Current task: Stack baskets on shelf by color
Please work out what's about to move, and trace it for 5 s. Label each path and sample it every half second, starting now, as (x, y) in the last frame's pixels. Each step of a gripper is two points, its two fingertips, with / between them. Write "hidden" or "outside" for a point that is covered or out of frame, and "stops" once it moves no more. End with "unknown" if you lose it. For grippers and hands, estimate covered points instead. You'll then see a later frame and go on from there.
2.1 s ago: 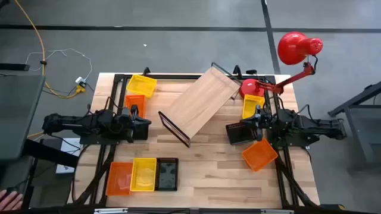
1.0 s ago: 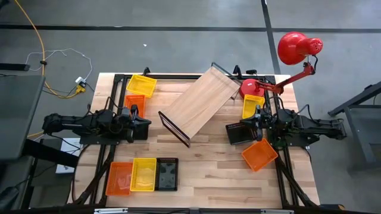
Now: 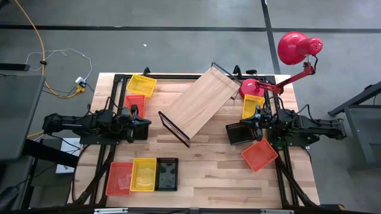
robot's left gripper: (151, 123)/(151, 123) (151, 123)/(151, 123) (151, 123)/(151, 123) (151, 123)/(151, 123) (151, 123)/(151, 123) (151, 121)/(151, 121) (149, 102)/(149, 103) (146, 92)/(152, 94) (149, 89)/(155, 90) (150, 90)/(156, 92) (155, 88)/(155, 88)

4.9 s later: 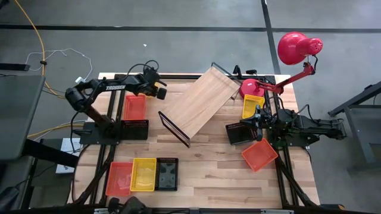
yellow plastic basket: (143, 86) (151, 63) (175, 94) (187, 109) (183, 112) stops
robot's left gripper: (155, 91)/(155, 91) (159, 73)/(159, 73) (187, 114)/(187, 114) (194, 122)/(194, 122) (188, 124)/(188, 124) (186, 127)/(189, 131) (173, 105)/(177, 111) (166, 107)/(165, 112) (157, 106)/(156, 111) (158, 110)/(158, 115) (152, 110)/(152, 116)
robot's right gripper: (239, 122)/(239, 122) (239, 122)/(239, 122) (239, 122)/(239, 122) (239, 122)/(239, 122) (239, 122)/(239, 122) (239, 122)/(239, 122) (239, 122)/(239, 122) (239, 120)/(239, 120) (246, 112)/(246, 112) (231, 127)/(231, 127) (243, 130)/(246, 128)

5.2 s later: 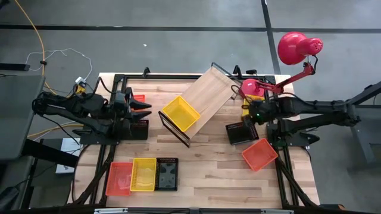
yellow plastic basket: (253, 109) (253, 109) (254, 109) (240, 109) (226, 109) (204, 106) (179, 102) (184, 106) (185, 109) stops
robot's left gripper: (152, 106)/(152, 111) (151, 101)/(152, 106) (151, 101)/(152, 106) (151, 101)/(152, 106) (151, 101)/(151, 106) (139, 90)/(140, 94) (137, 88)/(138, 92) (137, 88)/(138, 92) (137, 88)/(138, 92) (137, 88)/(138, 92) (166, 108)/(167, 113)
robot's right gripper: (244, 121)/(251, 120) (242, 119)/(249, 116) (243, 120)/(248, 118) (247, 120)/(248, 120) (239, 126)/(240, 126) (204, 115)/(204, 115) (178, 123)/(179, 122) (186, 125)/(186, 125) (187, 128)/(188, 122) (191, 129)/(191, 120) (207, 123)/(207, 114)

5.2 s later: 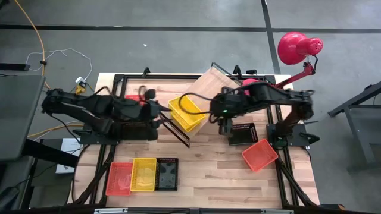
robot's left gripper: (173, 111)/(173, 119) (182, 109)/(179, 119) (182, 113)/(179, 119) (179, 114)/(179, 114) (182, 113)/(182, 113) (185, 115)/(185, 116) (183, 110)/(182, 116) (165, 89)/(165, 89) (160, 94)/(160, 94) (155, 93)/(155, 93) (148, 89)/(148, 89)
robot's right gripper: (216, 120)/(217, 110) (224, 117)/(227, 109) (224, 119)/(226, 112) (223, 119)/(226, 112) (223, 117)/(226, 110) (223, 116)/(226, 109) (220, 113)/(223, 106) (211, 104)/(212, 103) (202, 95)/(202, 95) (198, 106)/(198, 106) (197, 112)/(197, 112)

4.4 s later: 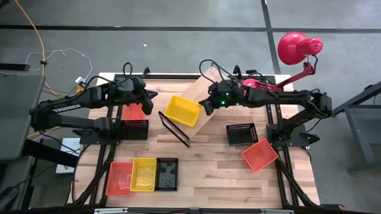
yellow plastic basket: (143, 174) (143, 174) (143, 174) (143, 174) (143, 174) (143, 174) (143, 174) (142, 173) (145, 165) (156, 144) (179, 102)
robot's left gripper: (157, 94)/(157, 94) (149, 90)/(149, 90) (147, 91)/(147, 91) (150, 118)/(150, 120) (153, 146)/(152, 153) (151, 150)/(149, 159) (148, 155)/(146, 164) (146, 159)/(146, 161) (143, 153)/(143, 153) (156, 120)/(156, 120) (168, 91)/(168, 91)
robot's right gripper: (199, 104)/(199, 104) (198, 111)/(198, 111) (202, 112)/(202, 112) (219, 100)/(219, 100) (221, 101)/(221, 101) (222, 100)/(222, 100) stops

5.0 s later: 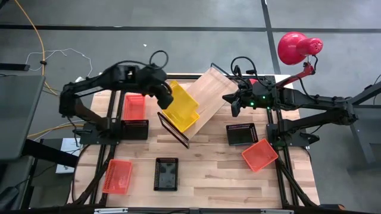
yellow plastic basket: (179, 102) (180, 109) (180, 110) stops
robot's left gripper: (168, 91)/(168, 91) (168, 97)/(168, 97) (168, 100)/(168, 100) (168, 99)/(169, 100) (169, 92)/(172, 96) (172, 94)/(172, 94) (175, 93)/(175, 93) (171, 100)/(171, 100) (162, 87)/(162, 87) (160, 90)/(160, 90) (160, 92)/(160, 92)
robot's right gripper: (222, 97)/(223, 97) (223, 96)/(223, 96) (223, 96)/(223, 96) (223, 96)/(223, 96) (223, 96)/(223, 96) (223, 96)/(223, 96) (223, 96)/(223, 96) (223, 95)/(223, 95) (212, 103)/(212, 103) (190, 93)/(190, 93) (185, 97)/(185, 97)

